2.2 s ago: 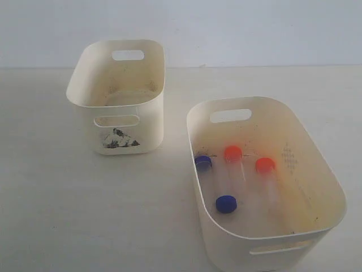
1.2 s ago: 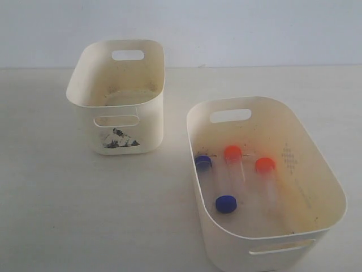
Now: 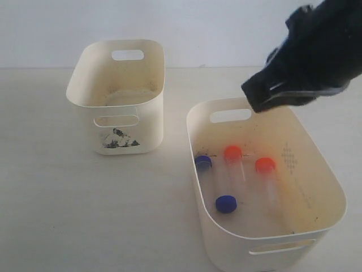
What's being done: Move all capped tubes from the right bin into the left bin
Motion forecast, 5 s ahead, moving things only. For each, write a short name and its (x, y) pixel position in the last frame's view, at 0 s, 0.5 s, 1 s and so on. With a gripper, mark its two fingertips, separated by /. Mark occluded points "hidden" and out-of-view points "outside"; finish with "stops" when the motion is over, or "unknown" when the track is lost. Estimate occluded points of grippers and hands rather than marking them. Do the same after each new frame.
blue-capped clear tube: (223, 186) (223, 186) (223, 186) (225, 186) (228, 186) (232, 186) (216, 114) (181, 53) (138, 79) (115, 94) (124, 94)
orange-capped clear tube: (236, 173) (236, 173) (236, 173) hidden hidden hidden hidden (238, 172) (233, 174) (229, 175) (225, 176)
robot's right gripper: (252, 100)/(252, 100) (269, 180)/(285, 174) (218, 157)/(254, 150) (229, 158)/(253, 155) (225, 169)/(248, 165) (216, 189)/(238, 183) (215, 166)/(233, 161) (136, 2)/(157, 2) (118, 17)/(122, 16) (205, 50)/(205, 50) (235, 142)/(235, 142)

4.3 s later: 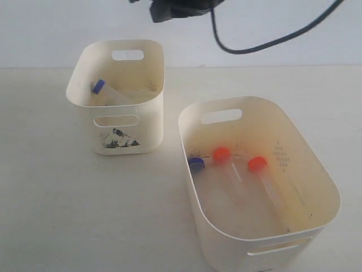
blue-capped clear tube: (112, 95) (120, 94) (129, 93) (137, 92) stops
orange-capped clear tube: (231, 175) (227, 176) (223, 177) (219, 178) (217, 179) (214, 163) (211, 121) hidden (123, 98) (115, 104) (107, 105)
blue-capped clear tube: (201, 184) (201, 184) (201, 184) (201, 184) (200, 184) (196, 184) stops
orange-capped clear tube: (267, 184) (267, 184) (267, 184) (267, 184) (266, 184) (263, 183) (258, 181) stops
cream bin with checkered logo: (258, 184) (258, 184) (258, 184) (258, 184) (257, 184) (252, 184) (248, 182) stops
robot's right gripper: (155, 16)/(156, 16) (230, 112)/(230, 112) (234, 151)/(234, 151) (215, 150)/(215, 150) (219, 166)/(219, 166) (204, 183)/(232, 173) (204, 161)/(221, 156) (127, 17)/(149, 15) (124, 42)/(130, 41) (235, 49)/(235, 49) (218, 142)/(218, 142)

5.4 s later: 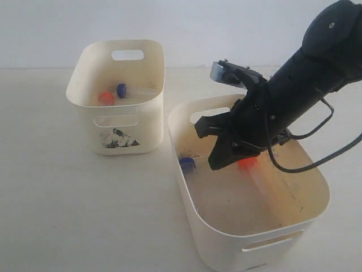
blue-capped clear tube: (193, 184) (195, 183) (195, 183) (194, 183) (196, 185) (203, 189) (212, 197) (208, 85) (140, 56) (109, 95) hidden
robot's right gripper: (211, 164)/(211, 164) (206, 171)/(207, 171) (189, 163)/(223, 165) (175, 168)/(210, 163) (182, 185)/(217, 181) (187, 183)/(206, 183) (188, 183)/(204, 183) (199, 17)/(220, 18) outside (117, 11)/(117, 11) (243, 81)/(243, 81)

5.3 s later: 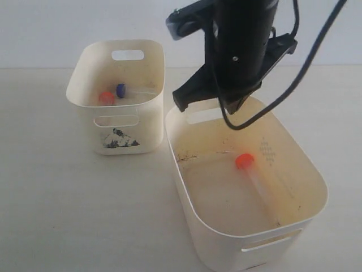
cream bin with checkered logo: (245, 182) (245, 182) (245, 182) (244, 182) (245, 182) (245, 182) (245, 182) (245, 182) (253, 181) (255, 180) (261, 181)
robot's right gripper: (229, 108)/(229, 108) (256, 146)/(256, 146) (248, 169)/(248, 169) (244, 180)/(244, 180) (238, 177)/(238, 177) (227, 188)/(256, 167) (226, 188)/(261, 164) (224, 185)/(259, 162) (228, 194)/(263, 174) (232, 194)/(268, 175) (241, 203)/(273, 183)

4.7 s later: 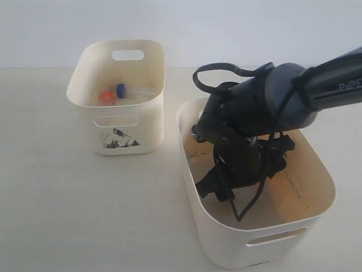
orange-capped clear tube: hidden hidden hidden (249, 180) (252, 150) (147, 58) (122, 41) (126, 94) stops
cream bin with checkered logo: (255, 180) (265, 182) (268, 183) (260, 183) stops
robot's right gripper: (237, 201)/(272, 181) (268, 200)/(282, 189) (272, 200)/(287, 188) (245, 192)/(260, 182) (239, 160)/(257, 150) (139, 52)/(163, 47) (100, 11)/(134, 10) outside outside outside outside

